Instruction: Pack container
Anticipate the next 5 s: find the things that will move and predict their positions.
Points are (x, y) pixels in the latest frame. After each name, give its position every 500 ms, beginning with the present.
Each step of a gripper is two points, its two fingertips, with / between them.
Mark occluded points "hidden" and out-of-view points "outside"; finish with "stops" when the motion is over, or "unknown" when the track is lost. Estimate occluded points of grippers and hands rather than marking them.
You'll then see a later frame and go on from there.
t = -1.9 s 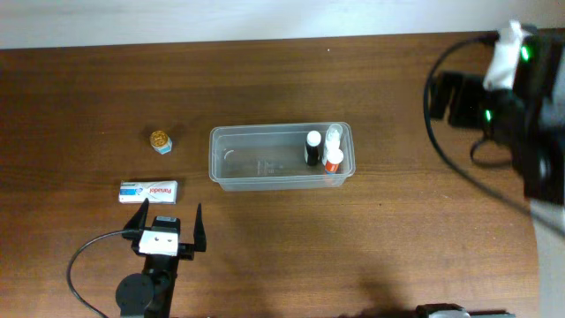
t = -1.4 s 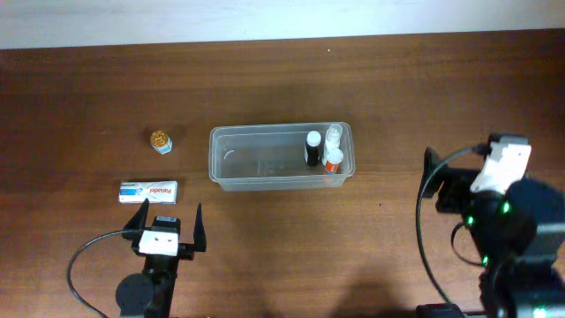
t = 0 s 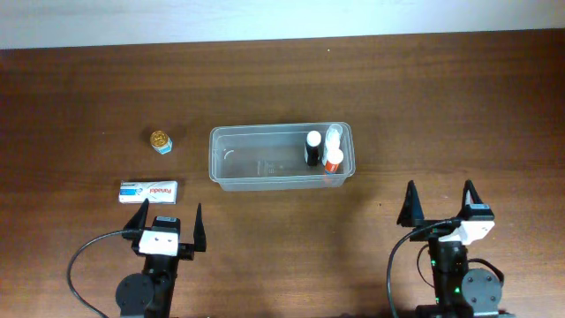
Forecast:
robot's left gripper: (149, 200)/(198, 205) (149, 200)/(198, 205) (149, 200)/(198, 205) (149, 200)/(198, 205) (152, 199)/(200, 206) (166, 201)/(212, 213) (127, 167)/(183, 175) (141, 147)/(192, 152) (123, 164)/(167, 142) (101, 203)/(129, 166) (119, 212)/(137, 173)
robot's right gripper: (412, 181)/(460, 182) (405, 188)/(448, 192) stops

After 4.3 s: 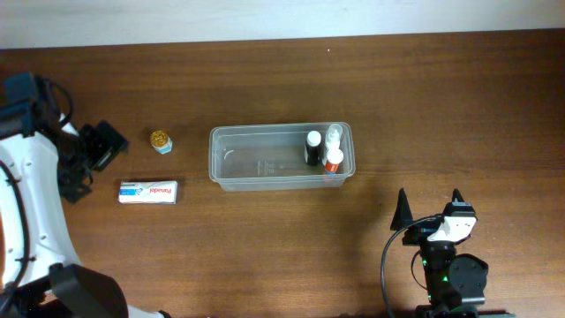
white Panadol box: (148, 192) (148, 192) (148, 192) (148, 194) (145, 201) (135, 188) (164, 135) (241, 137) (261, 145) (263, 155) (263, 165)
robot's left gripper: (95, 188)/(129, 152) (118, 215)/(138, 176) (123, 214)/(140, 175) (141, 217)/(159, 183) (139, 207)/(150, 195) (135, 196)/(146, 187) (163, 134)/(177, 132) (246, 125)/(256, 134) (261, 129)/(265, 143) (266, 145)/(268, 158) (266, 152)/(269, 172)

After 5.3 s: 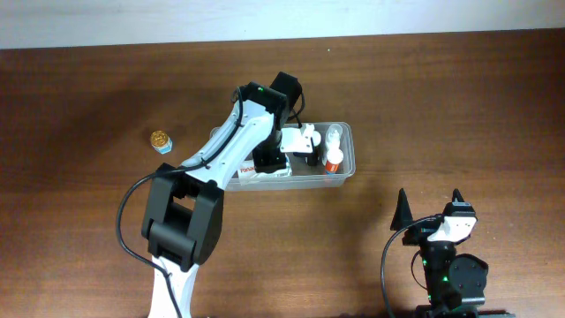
small jar with gold lid: (161, 142) (161, 142) (161, 142) (161, 142) (161, 142) (161, 142) (162, 143) (161, 139) (169, 128) (198, 131) (221, 139)
robot's left gripper: (268, 150)/(271, 172) (268, 126)/(274, 153) (146, 81)/(191, 93) (121, 100)/(164, 93) (143, 134)/(180, 127) (149, 141)/(184, 139) (163, 147)/(177, 147) (163, 150)/(177, 149) (167, 130)/(181, 129) (198, 113)/(214, 116) (222, 141)/(237, 145)

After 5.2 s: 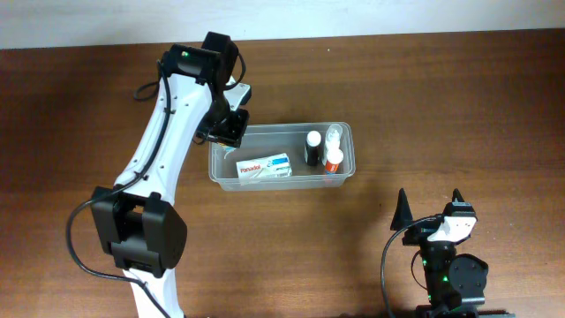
small jar with gold lid: (226, 141) (229, 148) (239, 150) hidden hidden hidden (243, 155) stops
robot's left gripper: (224, 141)/(239, 145) (225, 149)/(240, 153) (237, 150)/(251, 152) (236, 154)/(251, 154) (237, 152)/(252, 152) (231, 157)/(256, 157) (227, 153)/(258, 152) (207, 142)/(254, 143) (207, 172)/(261, 182) (172, 178)/(230, 189) (101, 173)/(166, 164)

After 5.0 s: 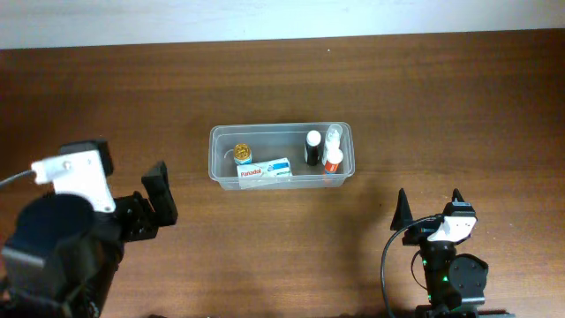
robot's left gripper: (100, 171)/(165, 162) (139, 168)/(191, 169) (146, 191)/(194, 194) (147, 196)/(194, 198) (149, 203)/(194, 202) stops

